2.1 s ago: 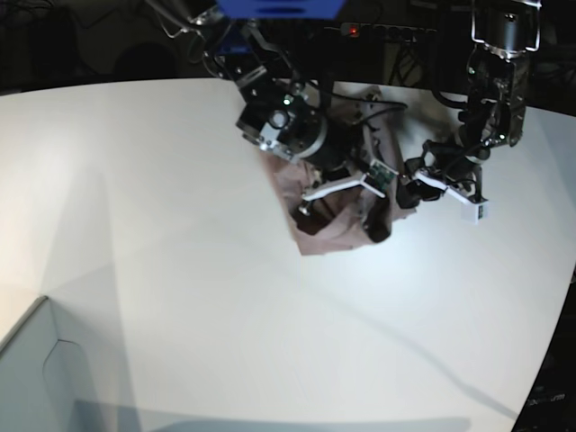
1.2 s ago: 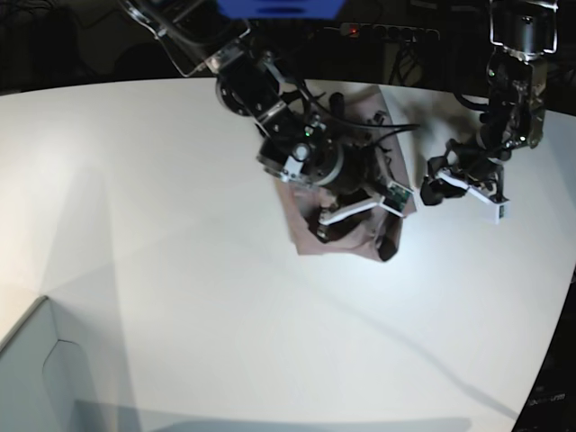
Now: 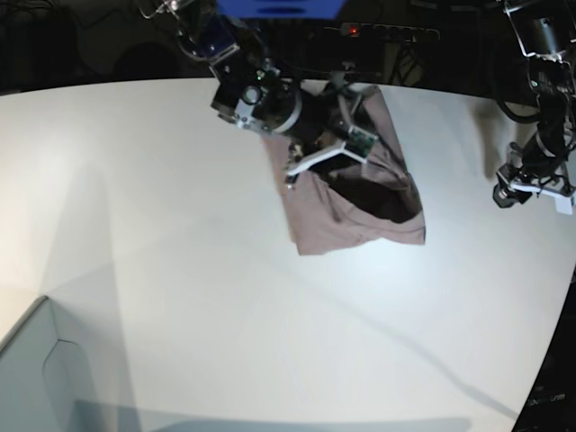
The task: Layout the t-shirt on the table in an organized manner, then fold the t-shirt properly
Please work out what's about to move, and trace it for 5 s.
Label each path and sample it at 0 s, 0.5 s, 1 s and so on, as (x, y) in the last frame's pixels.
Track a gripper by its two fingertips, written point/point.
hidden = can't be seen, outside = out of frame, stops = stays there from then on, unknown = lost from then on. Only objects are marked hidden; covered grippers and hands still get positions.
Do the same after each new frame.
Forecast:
robot's left gripper: (516, 188)/(501, 201) (522, 187)/(508, 201) (527, 191)/(511, 203) (526, 187)/(510, 200) (504, 168)/(488, 180) (464, 132)/(444, 148) (416, 111)/(394, 125) (403, 113)/(398, 116) (409, 109)/(408, 109) (382, 94)/(381, 95) (390, 81)/(371, 90)
robot's right gripper: (370, 130)/(356, 158) (381, 89)/(374, 120) (369, 103)/(359, 132) (381, 66)/(375, 95) (334, 142)/(320, 171) (304, 164)/(286, 189) (304, 164)/(285, 188) (302, 158)/(284, 183) (299, 152)/(282, 175) (287, 158)/(269, 180) (287, 158)/(268, 180)

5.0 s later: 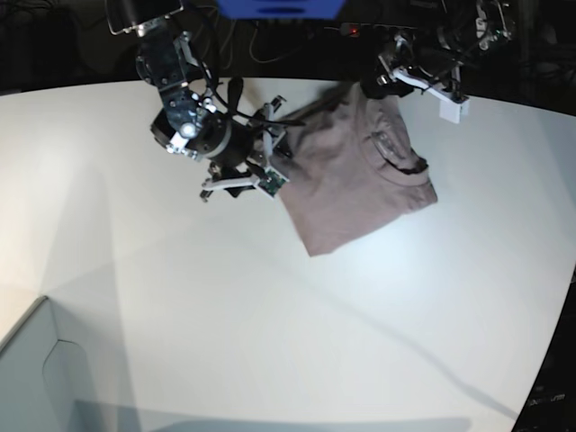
mauve t-shirt: (352, 167) (352, 167) (352, 168) (334, 180) (290, 207) (222, 201) (205, 189) (206, 189) (208, 189) (211, 188) (215, 188)
robot's left gripper: (390, 81)/(371, 90) (440, 127)/(420, 140) (403, 134)/(386, 150) (384, 157)/(382, 158) (339, 224)/(336, 223) (242, 250)/(241, 247) (217, 235)/(217, 232) (220, 271)/(224, 226) (322, 357)/(296, 314) (505, 196)/(461, 181) (478, 78)/(455, 75)
robot's right gripper: (287, 158)/(268, 180) (286, 161)/(267, 183) (286, 162)/(268, 184) (254, 198)/(231, 219) (170, 211)/(144, 224) (129, 179)/(103, 187) (120, 176)/(93, 182) (120, 176)/(93, 182) (129, 167)/(103, 172) (163, 143)/(138, 150) (97, 103)/(75, 104)

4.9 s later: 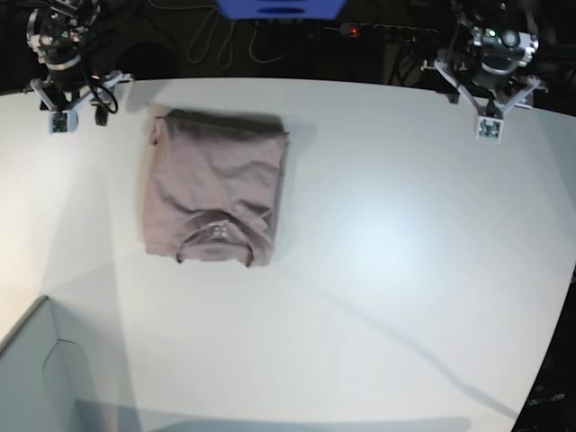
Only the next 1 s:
robot's left gripper: (495, 105)/(458, 99) (407, 15)/(393, 13) outside/(353, 1)
robot's right gripper: (105, 122)/(80, 124) (122, 23)/(121, 23) outside

